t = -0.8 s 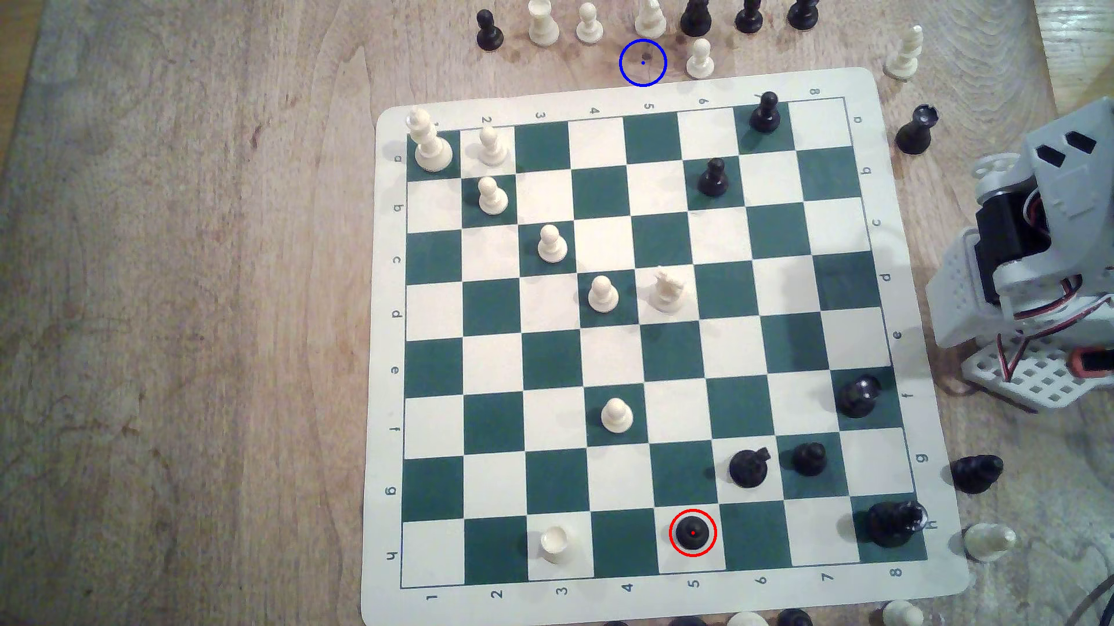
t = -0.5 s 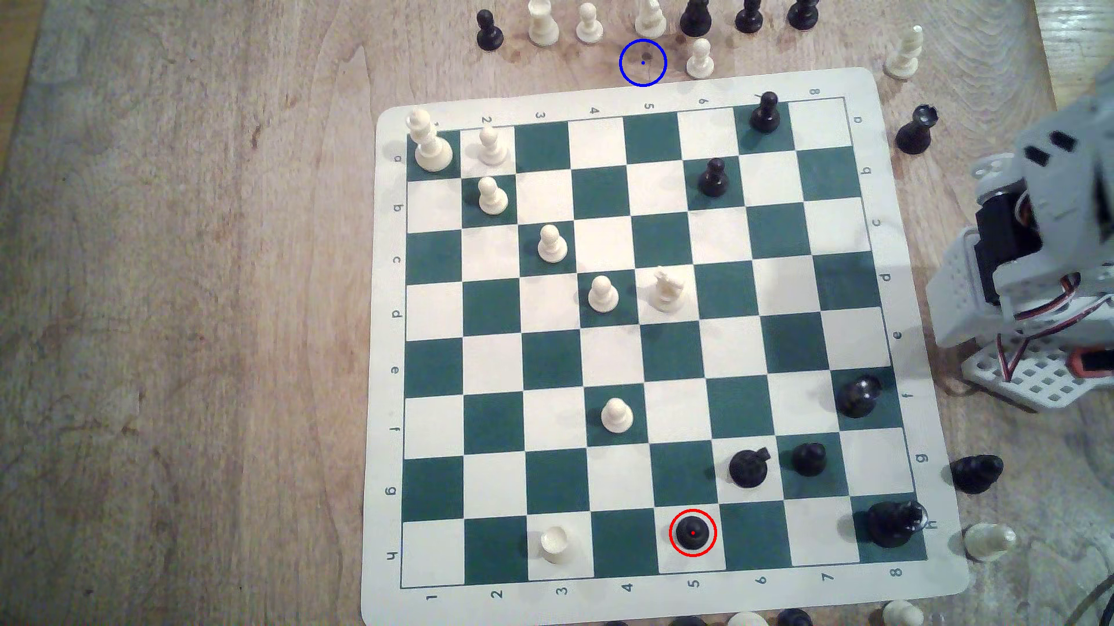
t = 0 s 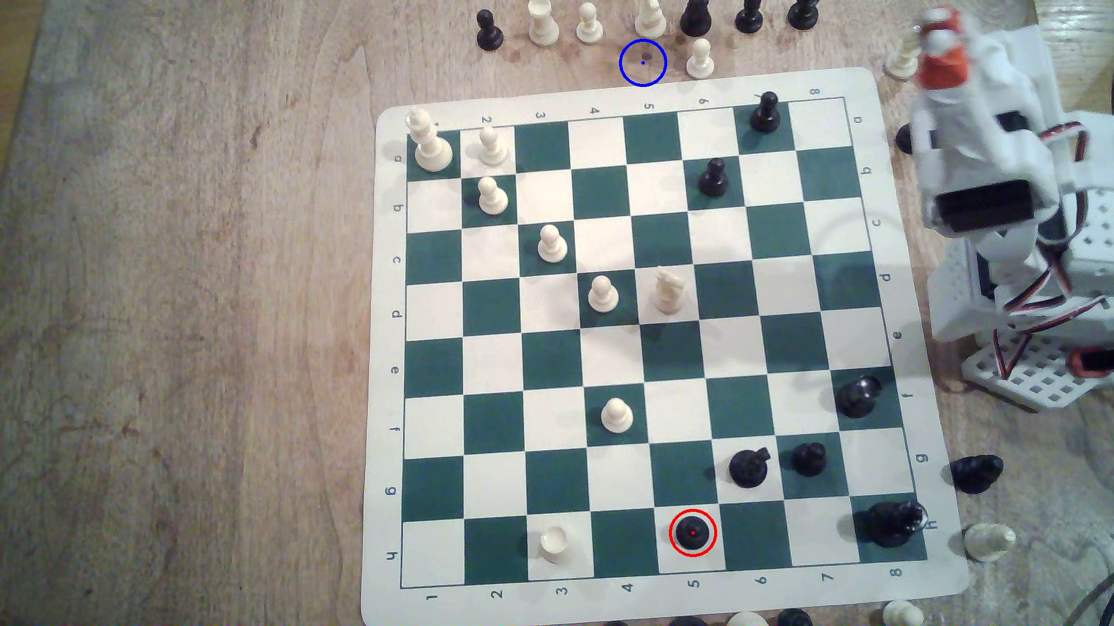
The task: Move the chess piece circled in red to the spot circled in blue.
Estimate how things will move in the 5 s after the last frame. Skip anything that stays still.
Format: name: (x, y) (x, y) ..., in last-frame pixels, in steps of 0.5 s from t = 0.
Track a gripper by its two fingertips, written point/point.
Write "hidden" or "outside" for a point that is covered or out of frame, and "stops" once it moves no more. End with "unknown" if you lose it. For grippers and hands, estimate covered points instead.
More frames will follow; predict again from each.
black pawn: (693, 532) (693, 532) (693, 532) (693, 532) hidden hidden hidden hidden (657, 136) (662, 86) (651, 73)
gripper: (930, 38)/(930, 38) (709, 180)/(709, 180) (744, 408)/(758, 404) (737, 511)/(756, 497) (712, 540)/(731, 526) (693, 540)/(713, 525) (696, 537)/(705, 531) (659, 338)/(670, 337) (657, 102)/(666, 107) (660, 65)/(668, 70) (640, 59)/(648, 64)

